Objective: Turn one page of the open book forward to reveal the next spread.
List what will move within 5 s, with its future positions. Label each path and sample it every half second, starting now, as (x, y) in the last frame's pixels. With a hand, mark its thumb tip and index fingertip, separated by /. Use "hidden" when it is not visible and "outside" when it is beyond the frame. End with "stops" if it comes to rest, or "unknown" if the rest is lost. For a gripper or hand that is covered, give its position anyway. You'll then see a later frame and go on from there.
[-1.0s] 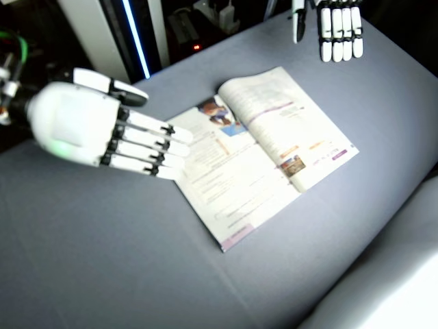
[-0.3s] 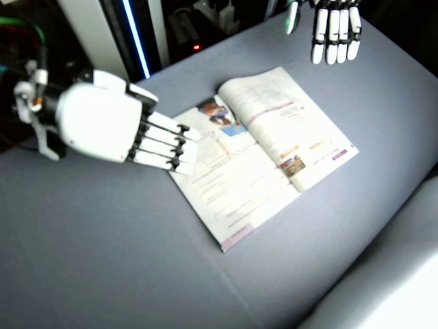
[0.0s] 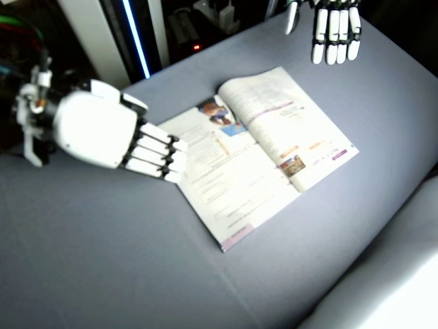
printed book page: (220, 167) (220, 167) (220, 167) (227, 164) (241, 153) (257, 140) (273, 126) (288, 127) (292, 119) (282, 116) (282, 120)
left white robot hand: (146, 110)/(188, 147) (140, 109)/(182, 148) (149, 108)/(188, 145) (159, 107)/(197, 144) (183, 95)/(220, 128) (209, 81)/(247, 109) (235, 66)/(274, 90) (248, 37)/(274, 53) (261, 11)/(284, 21) outside outside
right white robot hand: (287, 34)/(317, 63) (284, 36)/(313, 66) (285, 36)/(314, 65) (283, 36)/(312, 66) (288, 34)/(317, 64) (294, 32)/(324, 60) (300, 29)/(331, 57) (315, 25)/(350, 49) (322, 22)/(358, 46) (322, 22)/(357, 48) (320, 23)/(354, 49)

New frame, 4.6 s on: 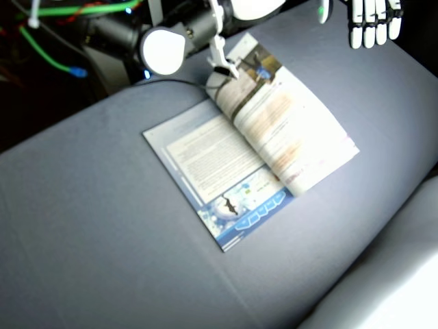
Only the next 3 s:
printed book page: (280, 116) (283, 122) (286, 127) (285, 137) (286, 134) (287, 129) (287, 129)
left white robot hand: outside outside (204, 80)/(249, 98) (207, 88)/(250, 108) (222, 80)/(260, 94) (222, 52)/(265, 64) (207, 22)/(264, 37)
right white robot hand: (322, 23)/(356, 48) (319, 23)/(353, 49) (316, 24)/(351, 50) (315, 24)/(349, 50) (316, 24)/(351, 50) (318, 21)/(354, 45) (320, 16)/(357, 39)

